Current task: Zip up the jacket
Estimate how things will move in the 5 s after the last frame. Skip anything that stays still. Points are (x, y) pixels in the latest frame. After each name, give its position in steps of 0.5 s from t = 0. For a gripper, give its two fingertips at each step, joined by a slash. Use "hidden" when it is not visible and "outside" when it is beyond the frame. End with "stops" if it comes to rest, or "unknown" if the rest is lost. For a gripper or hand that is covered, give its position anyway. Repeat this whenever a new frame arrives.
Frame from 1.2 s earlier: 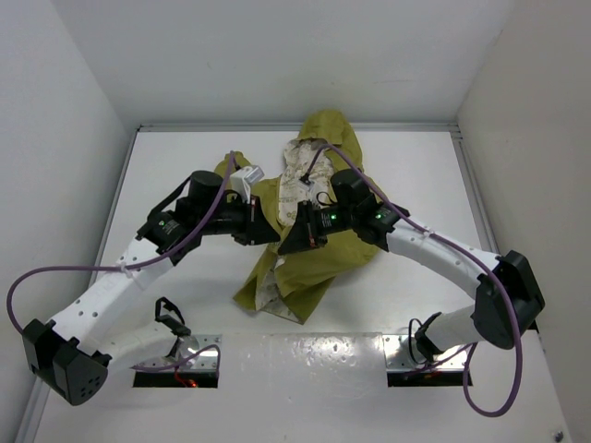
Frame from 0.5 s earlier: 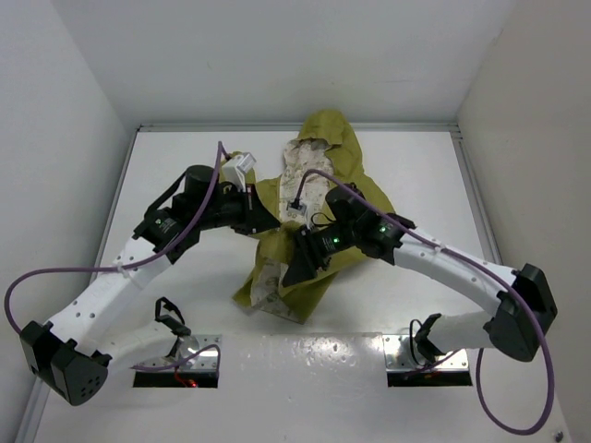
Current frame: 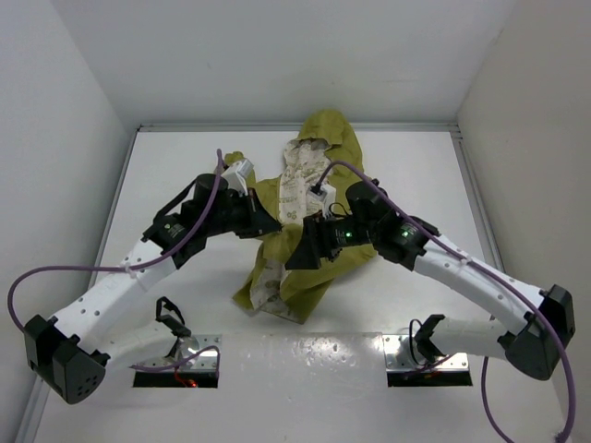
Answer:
olive green hooded jacket: (308, 218) (308, 218) (308, 221) (308, 228) (309, 236) (310, 243) stops
robot's left gripper: (280, 225)/(280, 225) (288, 224)/(288, 224) (296, 232)/(296, 232) (302, 240)/(302, 240) (291, 206)/(291, 206) (293, 209)/(308, 215) (309, 236)/(313, 247) (315, 254)/(317, 263) (325, 271)/(325, 279) (326, 275)/(326, 277) (326, 265)/(325, 266)
robot's right gripper: (286, 265)/(298, 256) (276, 246)/(283, 246) (295, 278)/(296, 278) (321, 317)/(321, 316) (343, 344)/(342, 343) (349, 359)/(346, 329) (323, 296)/(341, 285) (324, 303)/(346, 295) (335, 304)/(354, 294) (337, 306)/(355, 294) (328, 300)/(348, 286)

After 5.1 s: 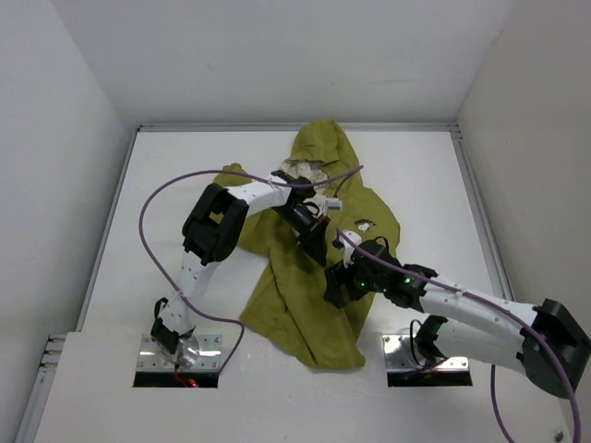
olive green hooded jacket: (311, 246) (310, 245) (310, 245) (310, 245) (310, 245) (310, 245) (310, 246) (309, 247) (307, 245) (284, 200) (283, 200)
robot's left gripper: (326, 263)/(325, 264) (327, 261)/(324, 264) (328, 257)/(324, 261) (326, 263)/(324, 266) (329, 264)/(326, 267) (331, 267)/(329, 268) (332, 249)/(331, 250) (326, 205)/(326, 206) (316, 176)/(317, 176) (252, 116)/(270, 122) (241, 137)/(269, 152)
robot's right gripper: (325, 296)/(345, 282) (325, 276)/(326, 276) (327, 277)/(328, 277) (329, 277)/(329, 277) (329, 278)/(329, 278) (329, 279)/(330, 278) (332, 281)/(333, 281) (337, 283)/(337, 282) (341, 277)/(341, 277) (335, 266)/(355, 256) (383, 229)/(414, 221)

